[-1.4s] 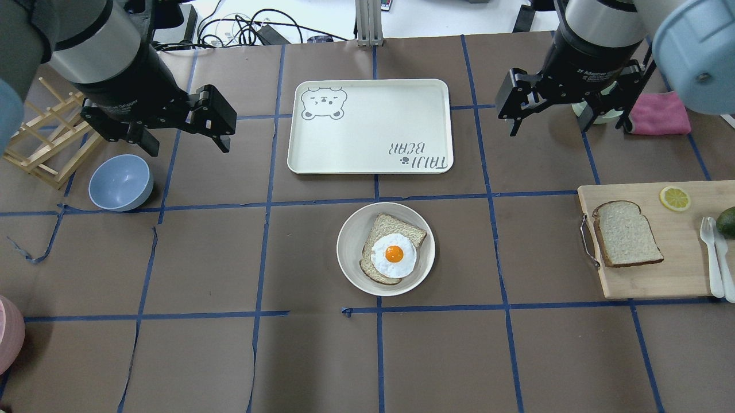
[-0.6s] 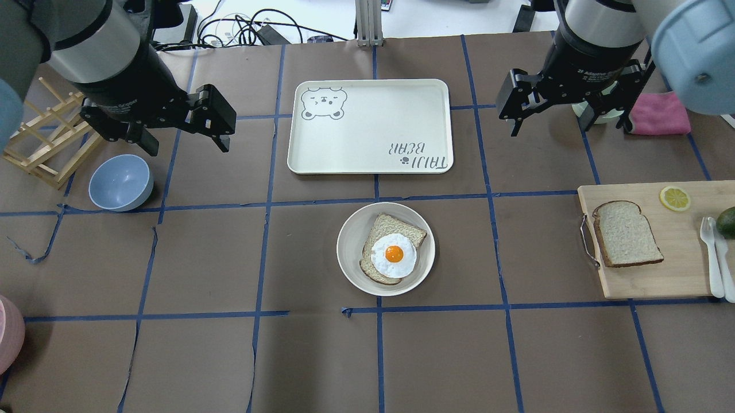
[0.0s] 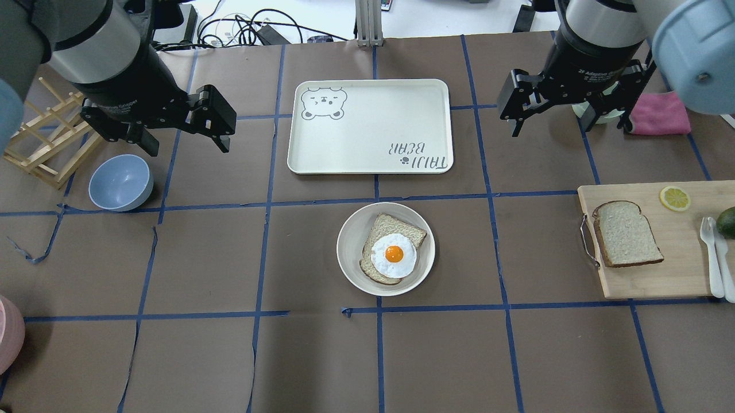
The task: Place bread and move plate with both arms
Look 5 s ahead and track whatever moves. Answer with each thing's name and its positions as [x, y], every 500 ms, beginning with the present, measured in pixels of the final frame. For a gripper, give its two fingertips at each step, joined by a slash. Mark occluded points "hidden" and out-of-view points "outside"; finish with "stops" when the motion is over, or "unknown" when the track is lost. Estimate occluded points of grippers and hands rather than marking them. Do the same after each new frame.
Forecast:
robot's right gripper: [515, 131]/[581, 127] [516, 131]/[581, 127] [516, 132]/[582, 127] [517, 133]/[582, 129] [517, 134]/[582, 130] [517, 133]/[582, 128] [518, 132]/[583, 127] [559, 128]/[623, 130] [585, 144]/[645, 149] [599, 181]/[652, 189] [591, 204]/[627, 213]

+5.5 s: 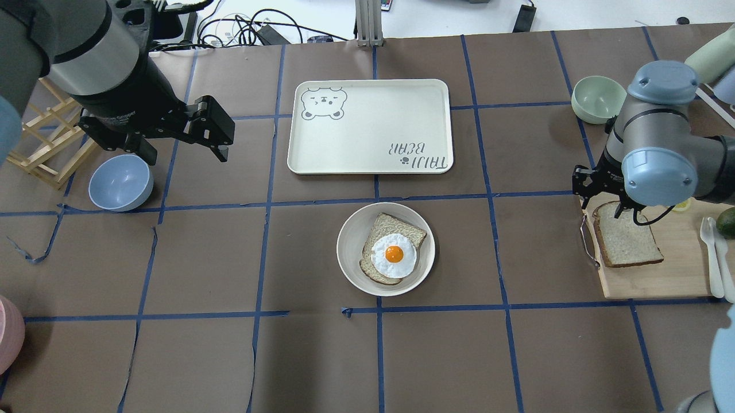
plain bread slice: [627, 234] [627, 234] [627, 234] [626, 235] [625, 235] [631, 234] [635, 218] [573, 206] [455, 224] [405, 239] [396, 250]
robot's right gripper: [587, 205]/[618, 213] [586, 207]/[615, 215] [589, 210]/[613, 216] [589, 212]/[612, 219] [600, 216]/[606, 217] [610, 212]/[614, 213] [624, 192]/[628, 193] [551, 174]/[555, 175] [443, 193]/[446, 195] [397, 210]/[400, 213] [395, 222]/[397, 224]

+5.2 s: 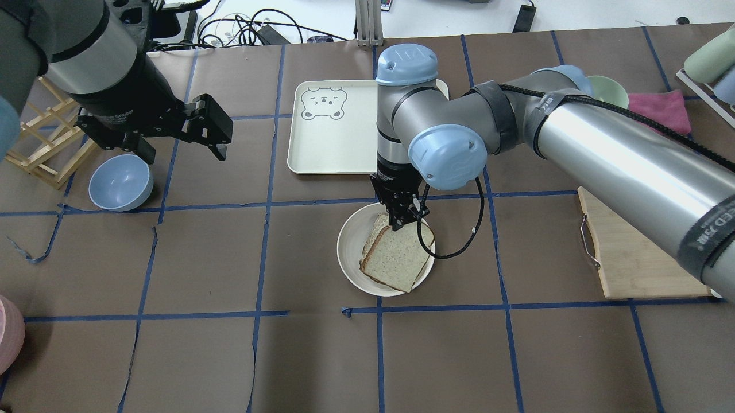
plain bread slice: [397, 254] [395, 249] [397, 250] [397, 250] [397, 250] [397, 250] [397, 250] [397, 250] [397, 250] [394, 249] [384, 245]
robot's left gripper: [156, 159]/[221, 154] [156, 159]/[221, 154] [156, 159]/[220, 154] [156, 158]/[221, 153] [163, 164]/[225, 159] [206, 196]/[259, 192] [272, 229]/[318, 218] [303, 259]/[345, 245] [316, 267]/[353, 255] [327, 266]/[350, 259] [338, 260]/[341, 259]
robot's right gripper: [396, 227]/[398, 230] [392, 216]/[395, 219] [389, 199]/[408, 218] [408, 167]/[445, 190] [444, 139]/[492, 152] [464, 134]/[518, 139] [464, 144]/[521, 141] [494, 129]/[552, 126] [507, 132]/[567, 130] stops

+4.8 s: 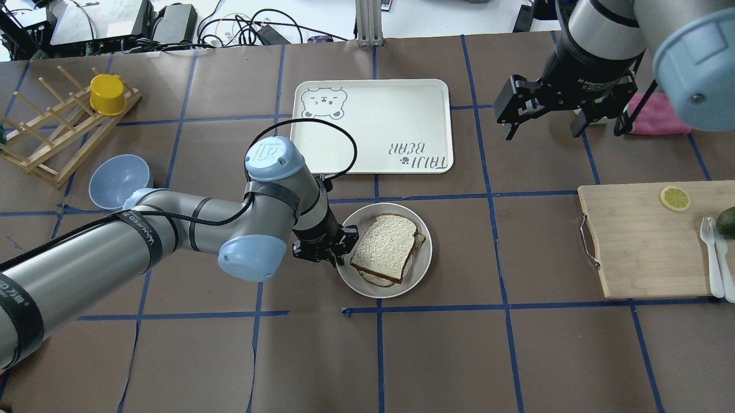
plain bread slice: [385, 247] [384, 242] [382, 209] [381, 164] [377, 120] [367, 112] [364, 118] stops
round white plate: [384, 250] [384, 245] [381, 214] [380, 170] [379, 124] [371, 115] [369, 121] stops
bread slice with fried egg: [388, 251] [387, 246] [385, 215] [384, 171] [381, 126] [372, 117] [369, 123] stops
robot's left gripper: [334, 263]/[344, 260] [338, 255]/[339, 255] [335, 232]/[336, 231] [333, 179]/[334, 178] [335, 136]/[337, 136] [330, 130]/[331, 129] [328, 137]/[329, 136] [314, 141]/[333, 129] [290, 136]/[319, 119] [233, 149]/[287, 128] [174, 136]/[234, 138]
robot's right gripper: [509, 134]/[571, 132] [509, 133]/[571, 131] [512, 135]/[574, 132] [517, 136]/[580, 132] [517, 137]/[580, 133] [519, 140]/[581, 136] [519, 141]/[582, 137] [519, 142]/[581, 137] [520, 152]/[582, 144] stops

